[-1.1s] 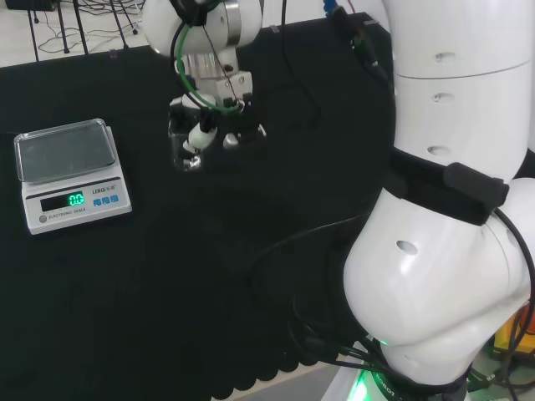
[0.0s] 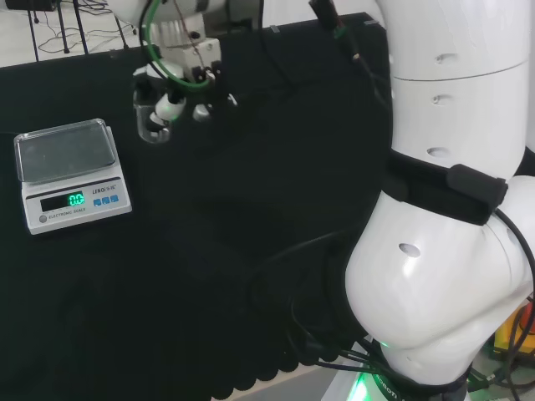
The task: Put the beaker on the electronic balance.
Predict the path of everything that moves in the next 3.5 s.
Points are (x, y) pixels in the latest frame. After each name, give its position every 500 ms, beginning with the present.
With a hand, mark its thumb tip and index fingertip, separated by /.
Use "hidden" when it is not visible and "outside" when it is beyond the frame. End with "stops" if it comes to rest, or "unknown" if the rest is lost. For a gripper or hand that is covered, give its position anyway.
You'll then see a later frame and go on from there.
clear glass beaker: (151, 116) (104, 98) (65, 129) (66, 138) stops
five-fingered robot hand: (152, 127)/(143, 100) (104, 109)/(95, 80) (66, 135)/(53, 112) (66, 144)/(52, 118) (65, 147)/(51, 120) (63, 149)/(49, 121) (56, 143)/(40, 108) (48, 131)/(31, 91)

